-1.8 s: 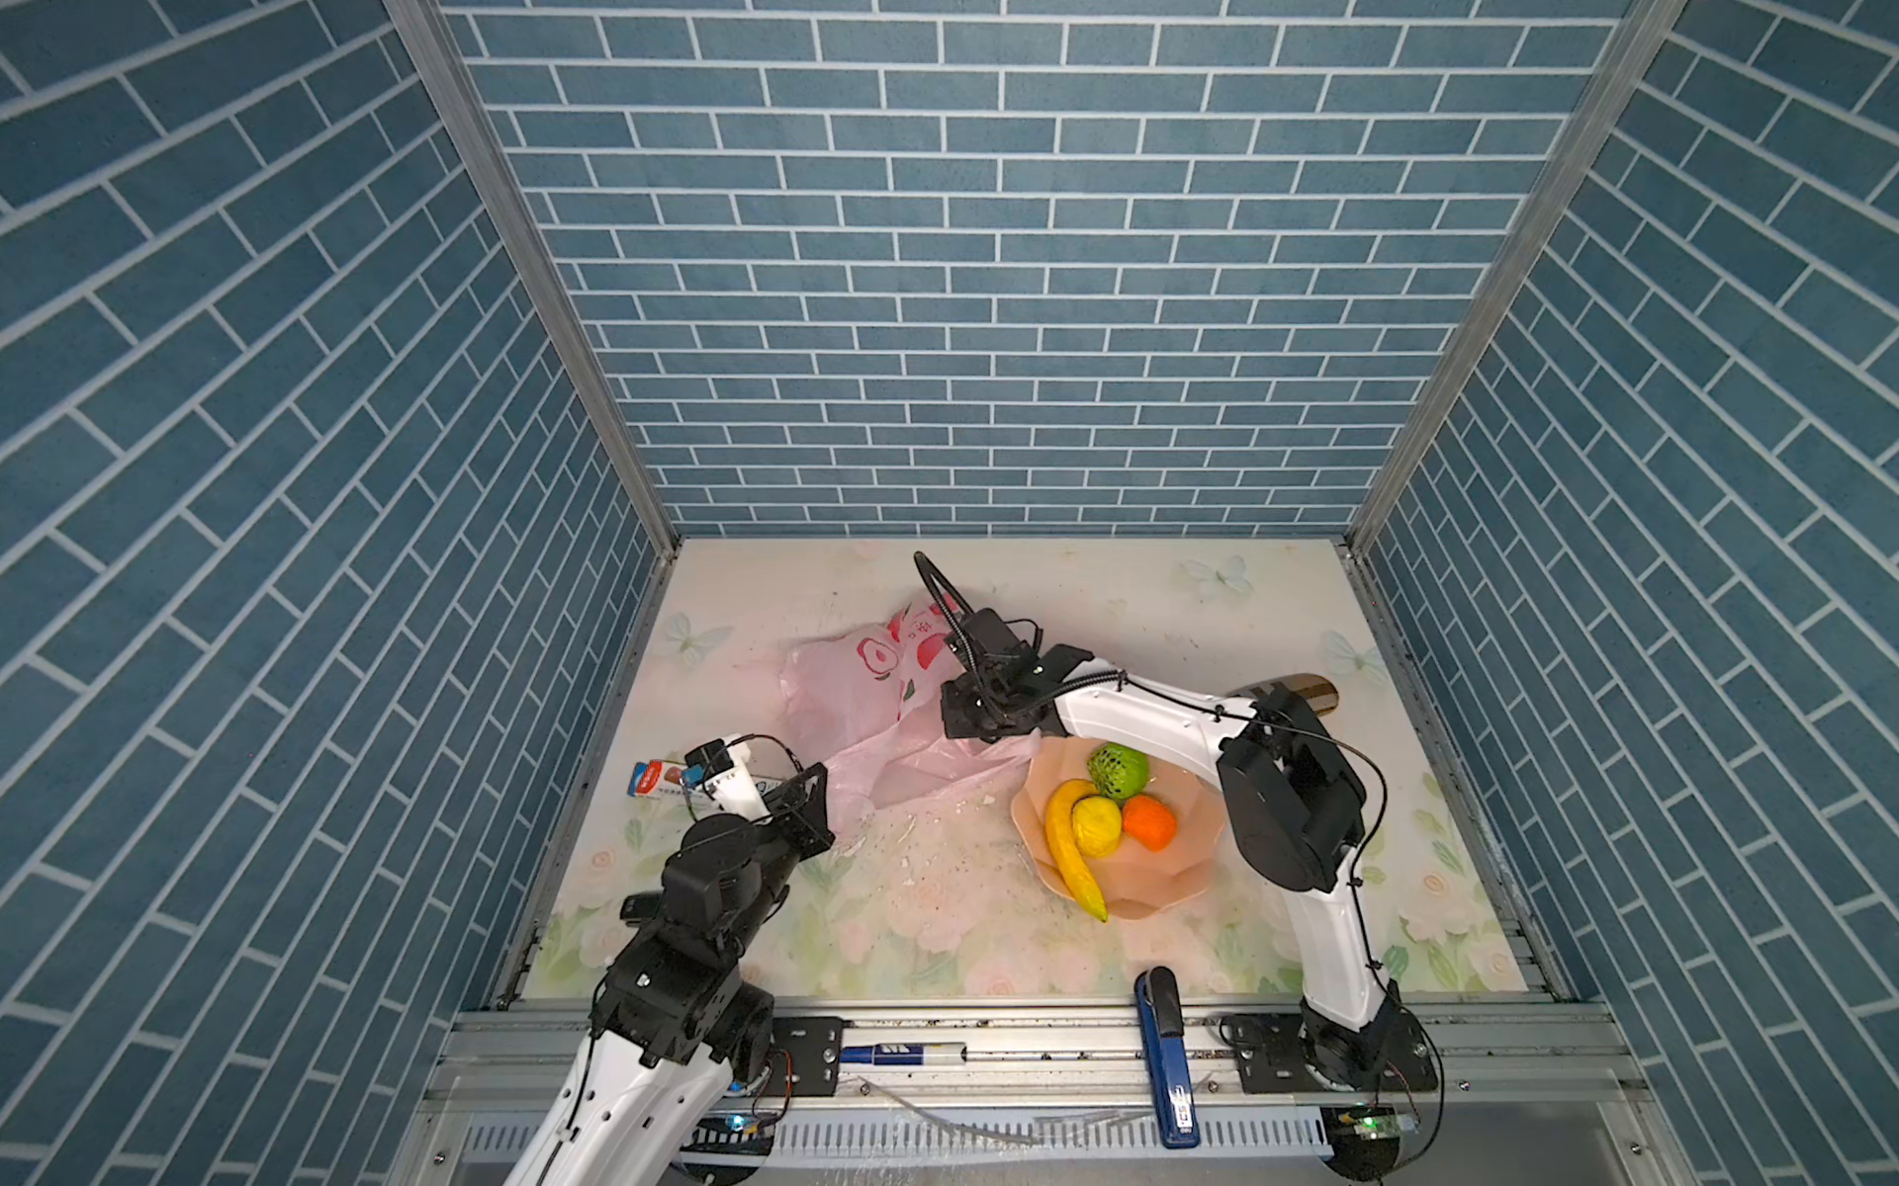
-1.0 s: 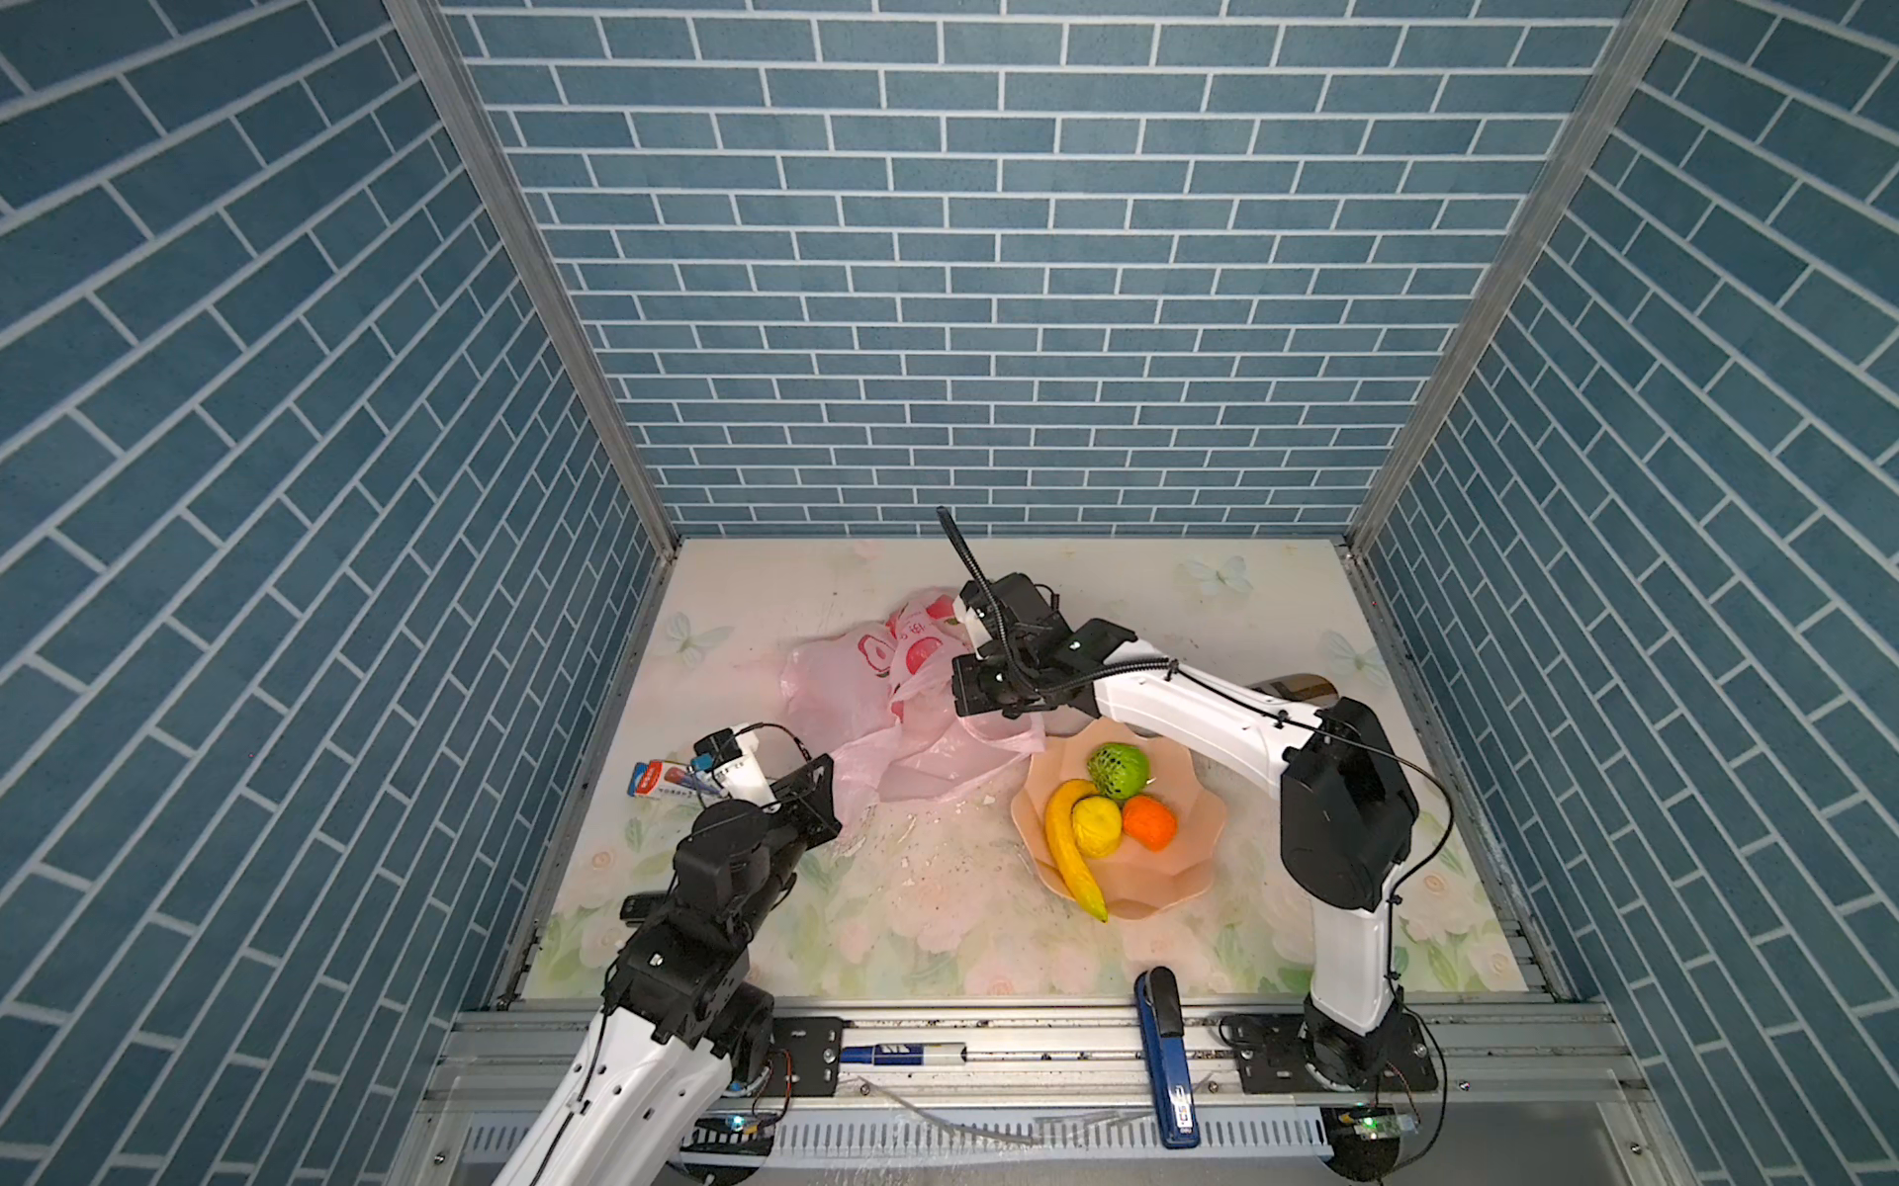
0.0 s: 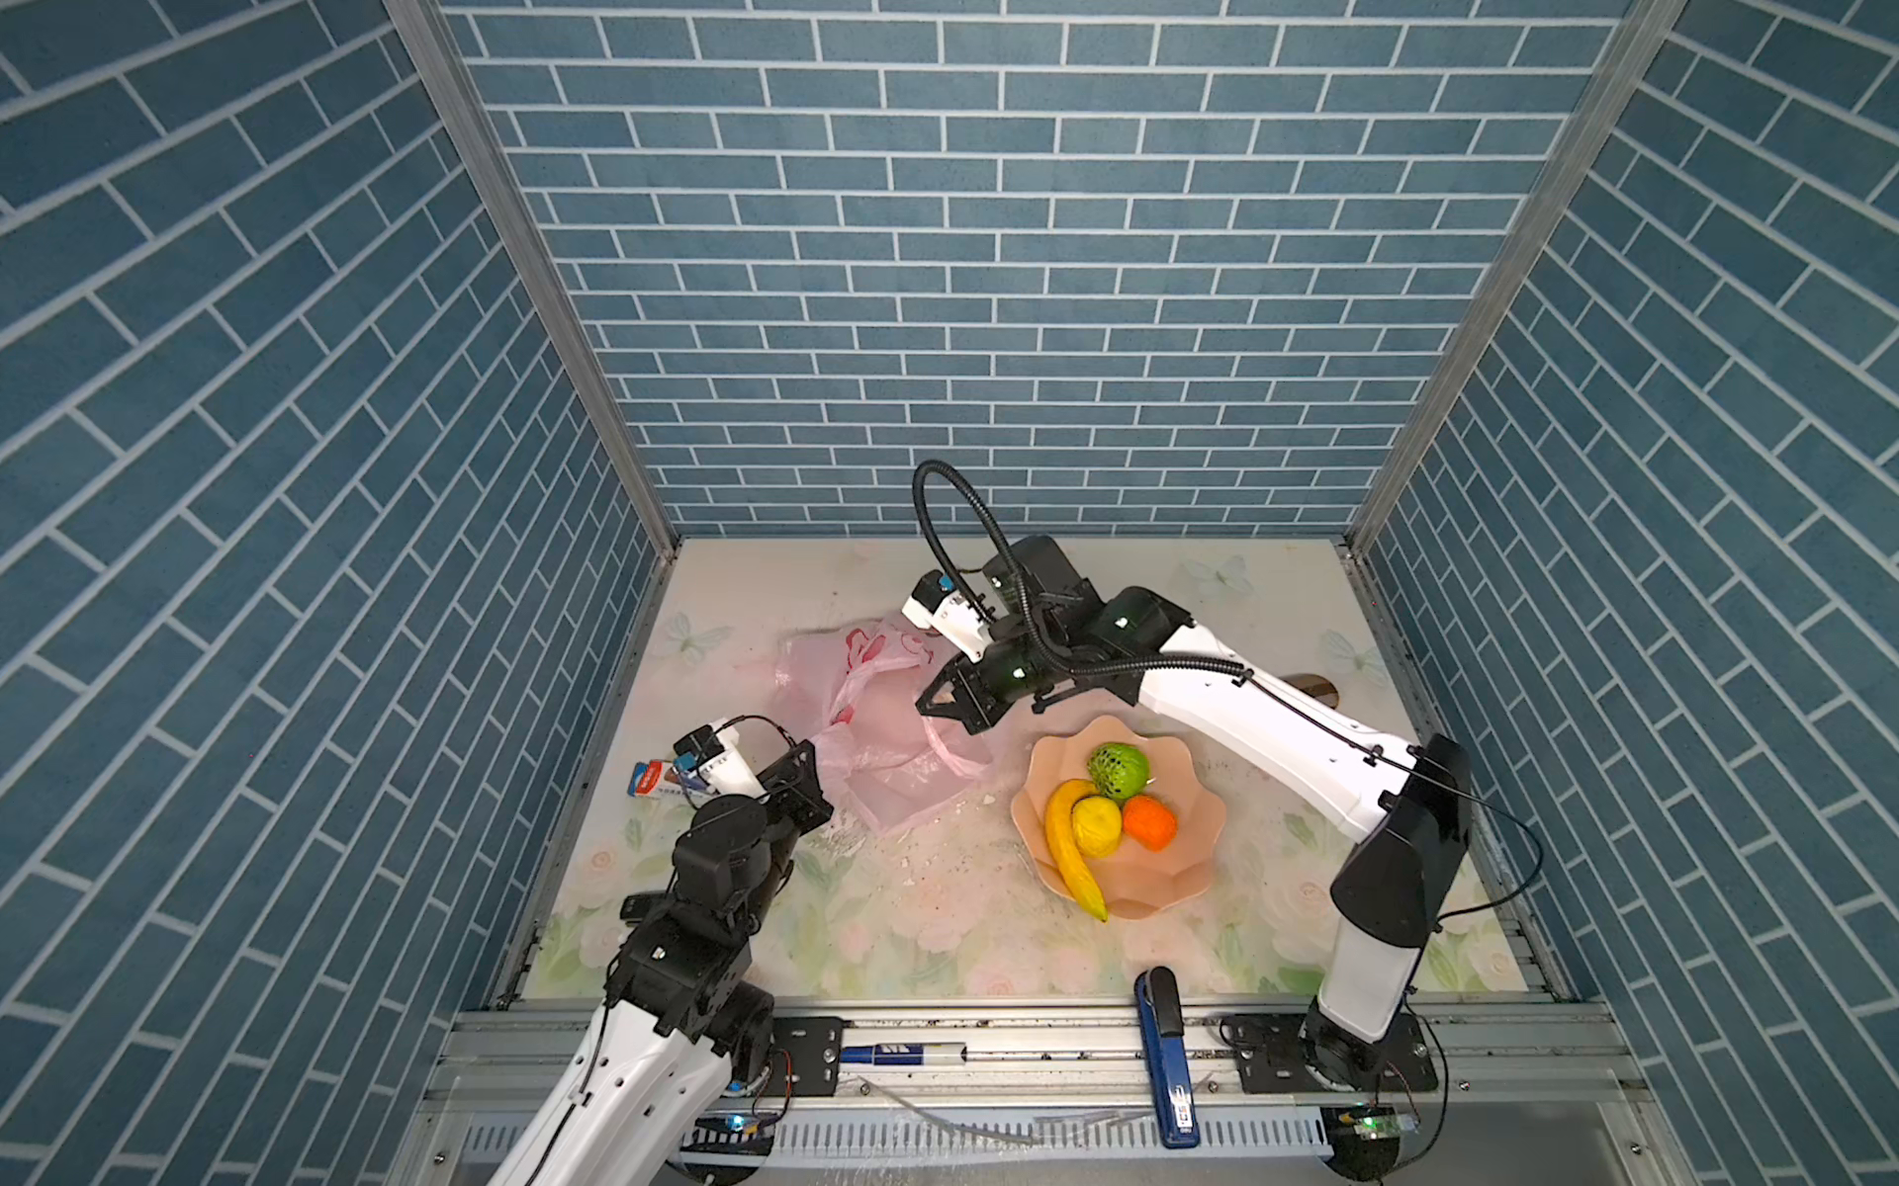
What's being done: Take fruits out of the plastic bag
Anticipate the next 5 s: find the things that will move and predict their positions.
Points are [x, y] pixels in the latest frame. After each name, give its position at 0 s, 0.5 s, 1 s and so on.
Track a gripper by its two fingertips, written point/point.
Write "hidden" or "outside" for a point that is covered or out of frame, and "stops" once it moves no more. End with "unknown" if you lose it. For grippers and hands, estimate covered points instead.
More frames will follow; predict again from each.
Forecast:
beige pear: hidden hidden hidden hidden hidden hidden [967, 688] [965, 688] [951, 701] [934, 726] [919, 750]
red fruit: hidden hidden hidden hidden hidden hidden hidden hidden [925, 680] [913, 703] [901, 719]
robot's right gripper: [919, 708]/[920, 708] [973, 746]/[974, 746] [992, 747]/[1011, 734] [951, 722]/[987, 702] [937, 698]/[981, 670] [934, 687]/[977, 659] [958, 654]/[977, 642] [944, 642]/[945, 641] [921, 620]/[922, 619] [898, 639]/[899, 637] [898, 684]/[899, 683]

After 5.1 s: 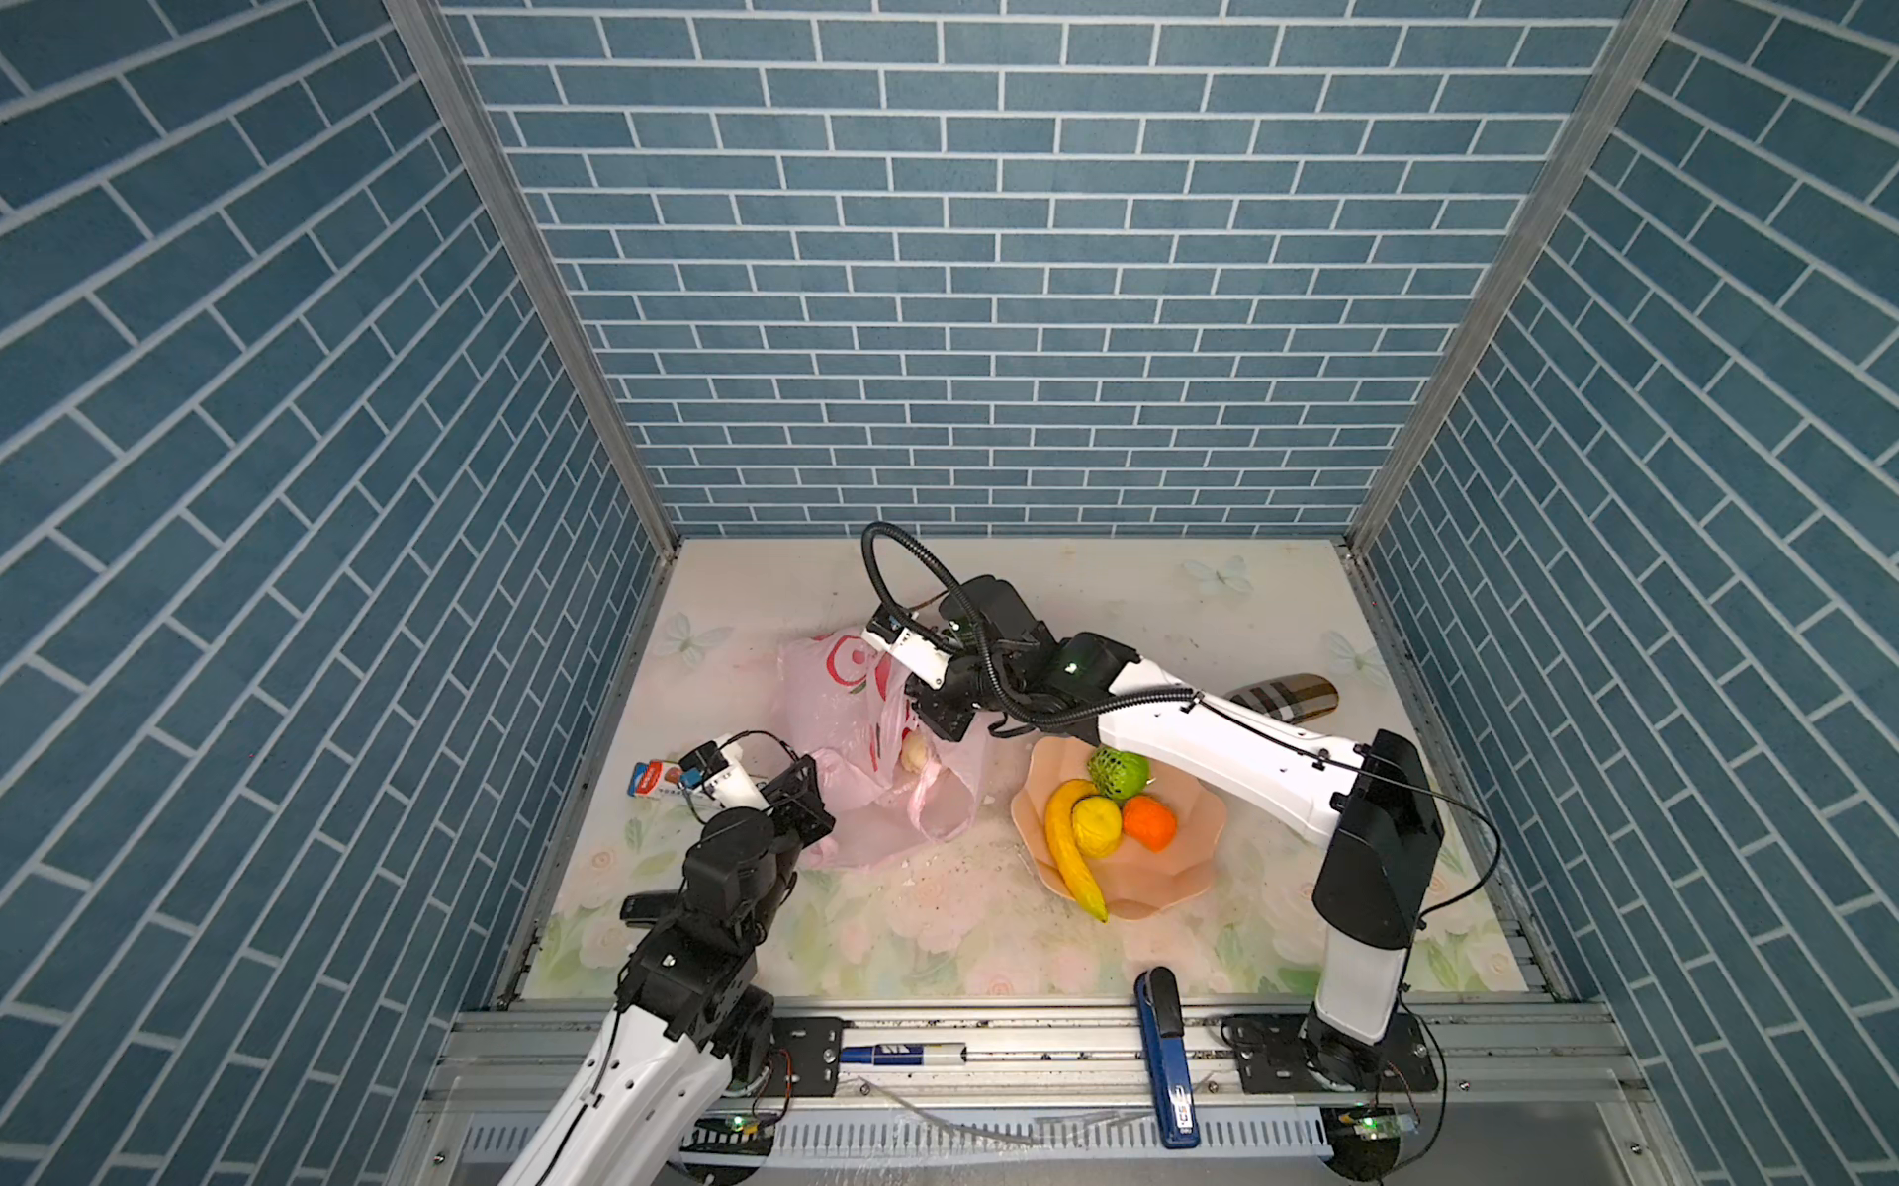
robot's right gripper: [900, 686]/[900, 685] [945, 680]/[946, 679] [963, 690]/[988, 664] [930, 685]/[945, 672] [821, 700]/[827, 697] [895, 764]/[899, 762] [940, 731]/[948, 728] [928, 734]/[944, 729] [921, 737]/[947, 731] stops

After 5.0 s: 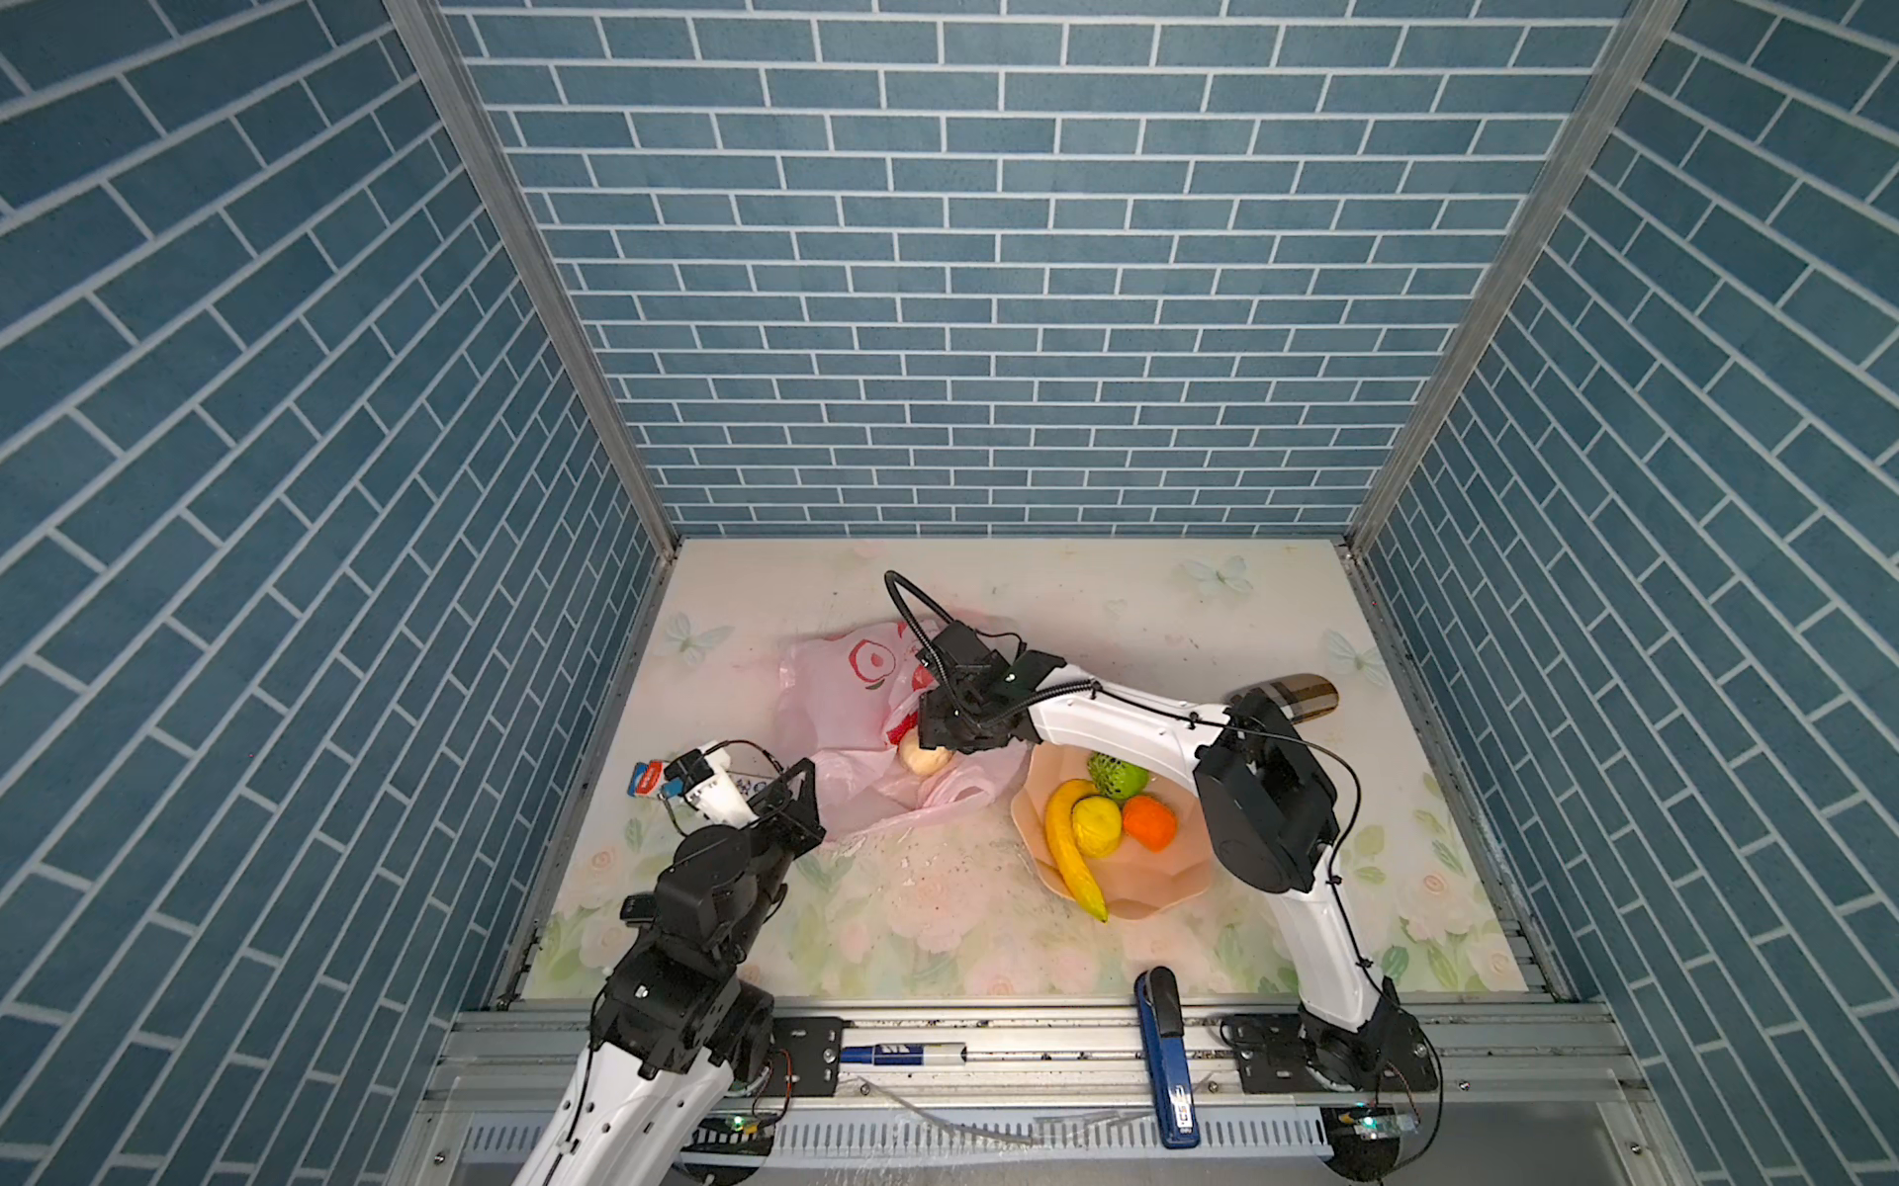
beige pear: [923, 753] [920, 750] [914, 759] [910, 765] [905, 771] [893, 777] [893, 780] [893, 780] [890, 735] [911, 747] hidden
robot's right gripper: [921, 729]/[960, 731] [907, 730]/[947, 732] [908, 725]/[925, 727] [906, 717]/[919, 718] [892, 742]/[922, 741] [876, 763]/[917, 759] [868, 772]/[913, 768] [873, 783]/[911, 778] [859, 741]/[895, 732] [932, 764]/[968, 753] [1091, 794]/[1133, 790]

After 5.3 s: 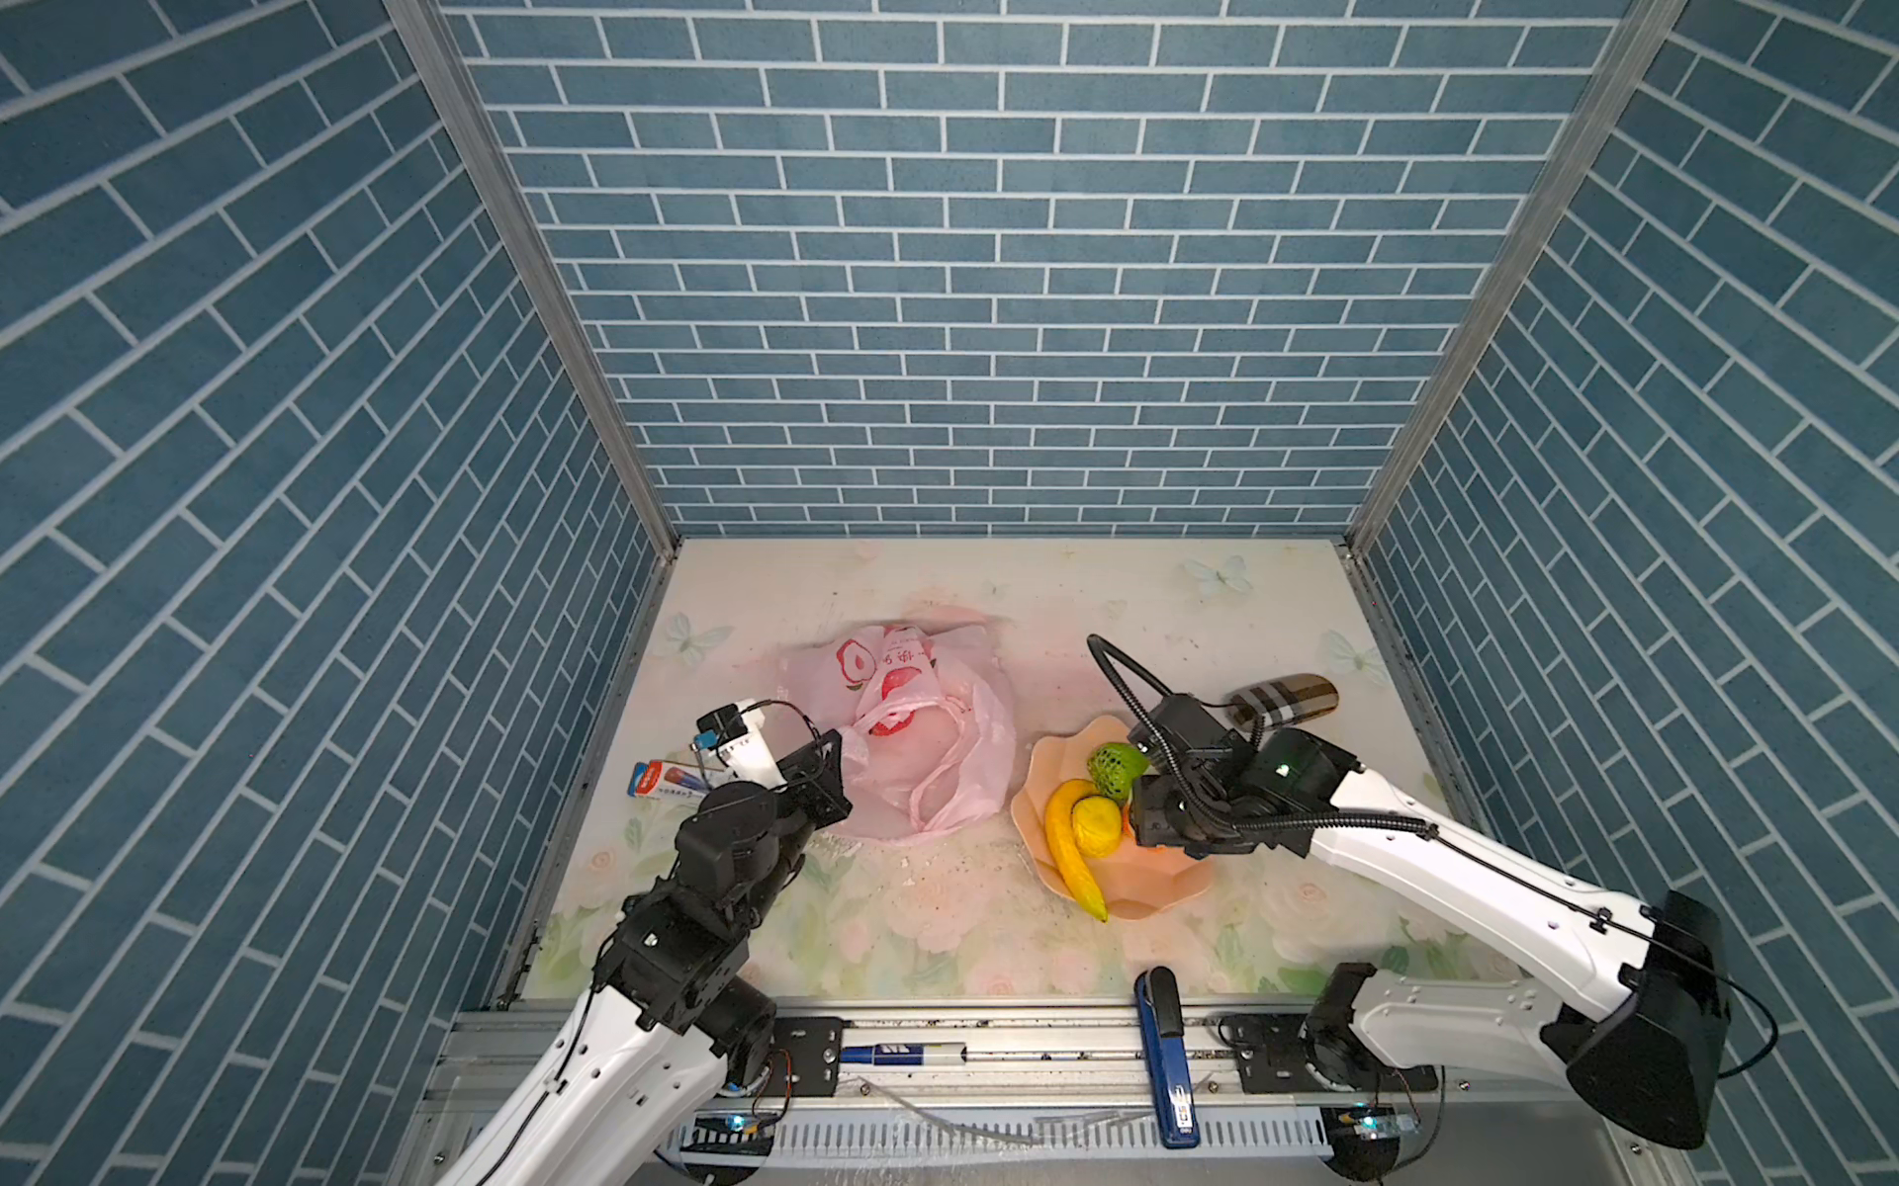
robot's right gripper: [1133, 816]/[1177, 817] [1125, 860]/[1168, 859] [1112, 865]/[1155, 865] [1108, 868]/[1157, 870] [1122, 873]/[1178, 874] [1076, 792]/[1121, 788] [909, 743]/[947, 730] [872, 729]/[918, 716] [870, 719]/[921, 710] [860, 711]/[922, 708] [856, 684]/[914, 690]

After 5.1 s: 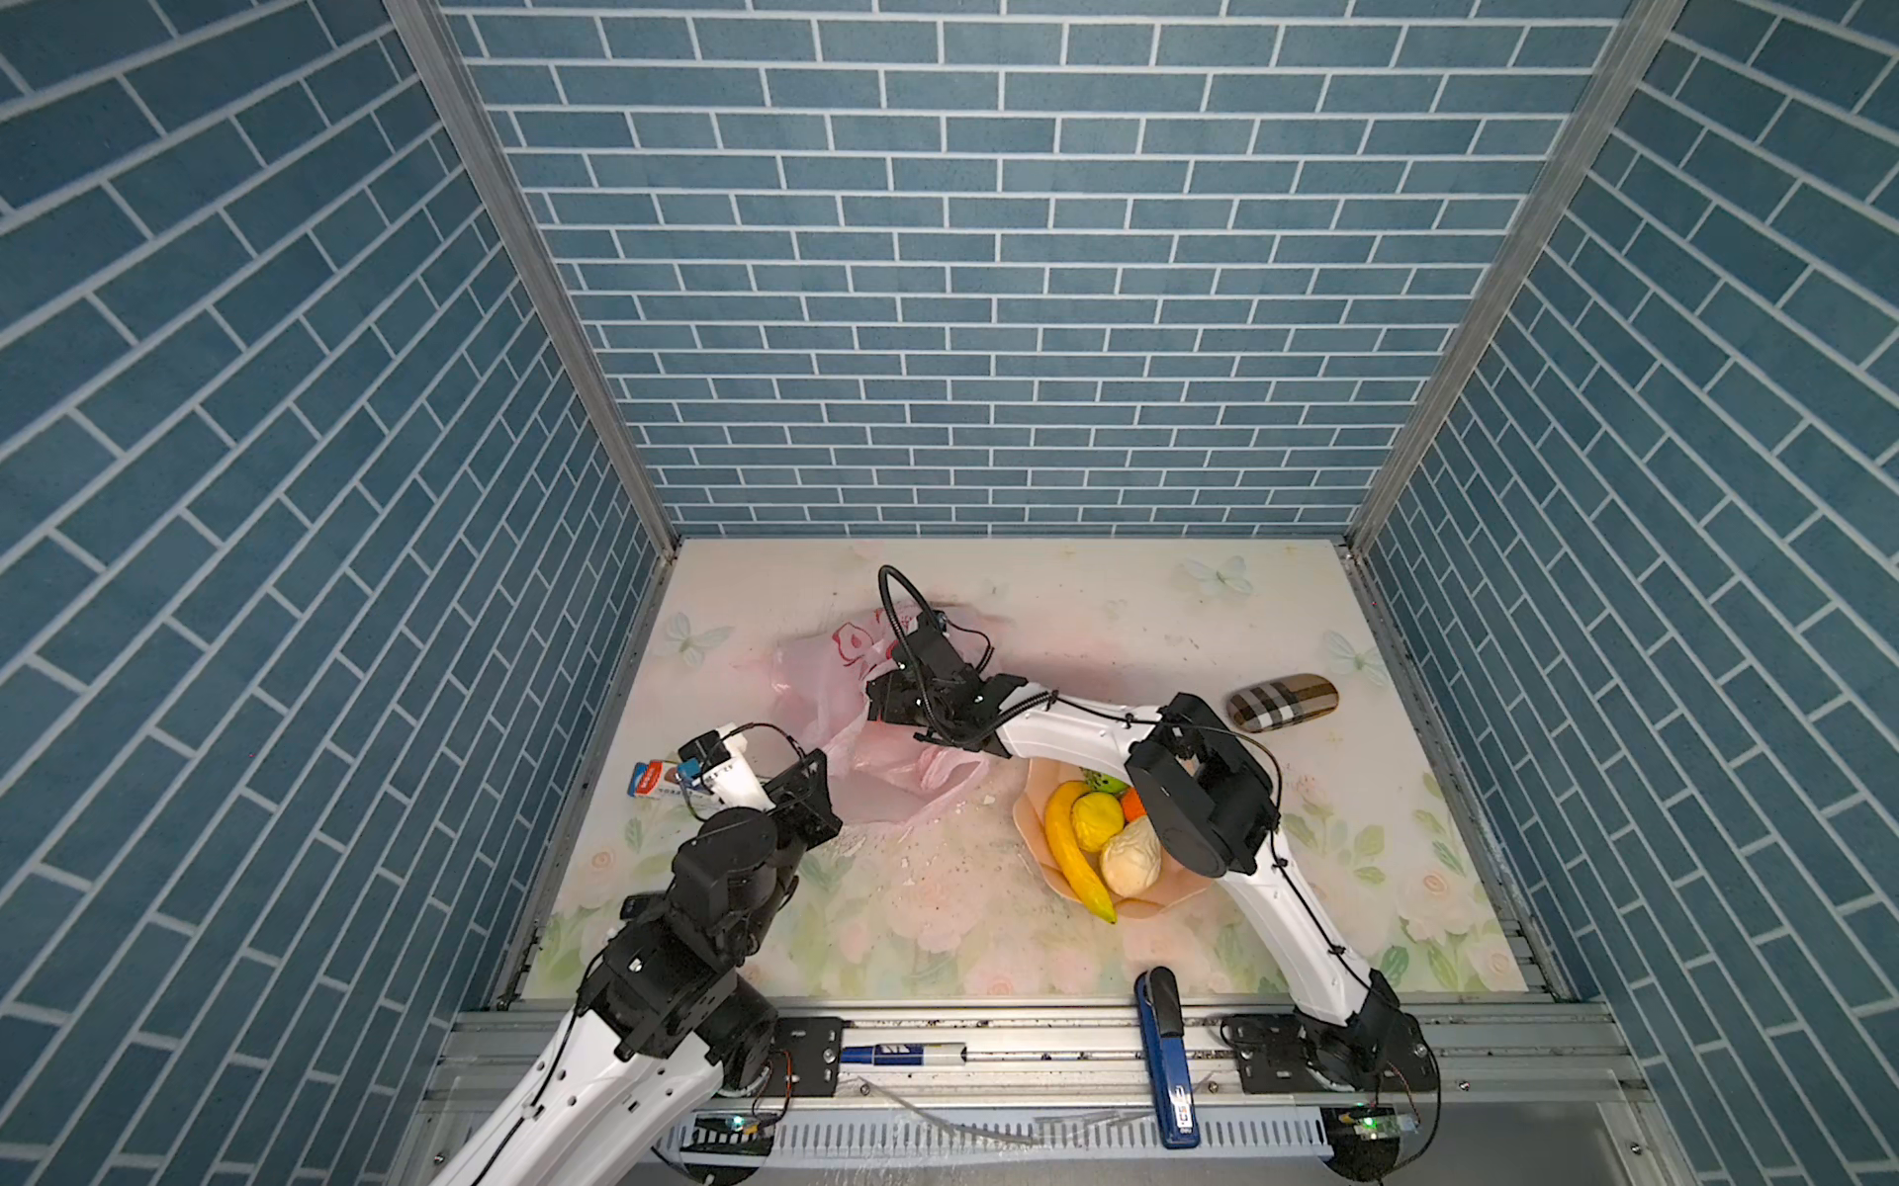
red fruit: hidden hidden hidden hidden [875, 747] [918, 760] [984, 768] [1047, 768] hidden hidden [1062, 780]
robot's right gripper: [858, 690]/[916, 696] [859, 689]/[913, 698] [866, 688]/[909, 696] [868, 703]/[911, 709] [851, 739]/[895, 736] [898, 789]/[943, 779] [984, 790]/[1032, 778] [1028, 784]/[1077, 773] [1037, 788]/[1086, 778] stops

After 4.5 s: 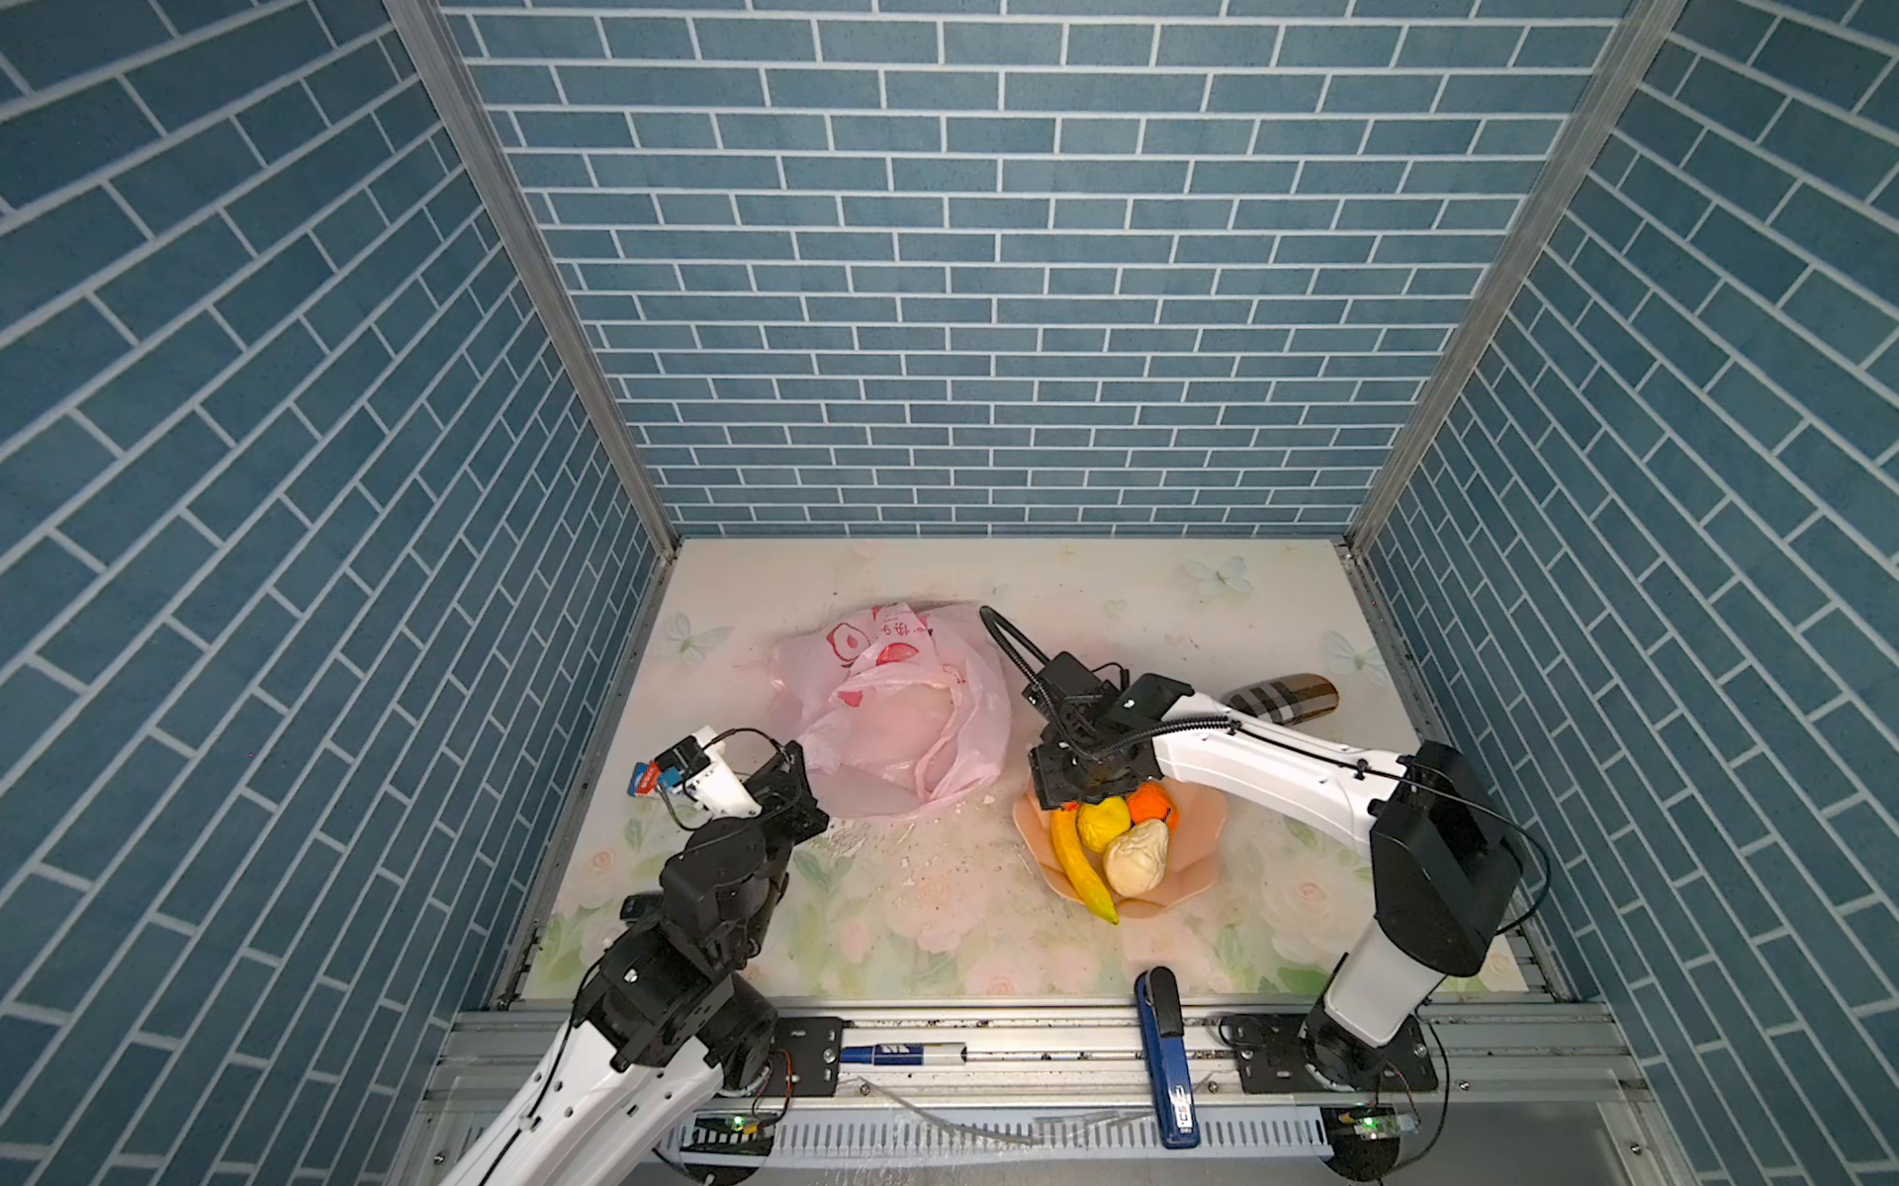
pale yellow fruit: hidden hidden hidden hidden hidden hidden [944, 679] [936, 681] [912, 705] [901, 720] [918, 712]
robot's right gripper: [1042, 790]/[1090, 780] [1041, 792]/[1092, 782] [1037, 792]/[1095, 781] [1039, 785]/[1099, 774] [1016, 724]/[1073, 708] [965, 723]/[1017, 696] [949, 683]/[998, 660] [959, 665]/[968, 659] [933, 682]/[937, 677] [935, 686]/[942, 679] [929, 707]/[956, 674]

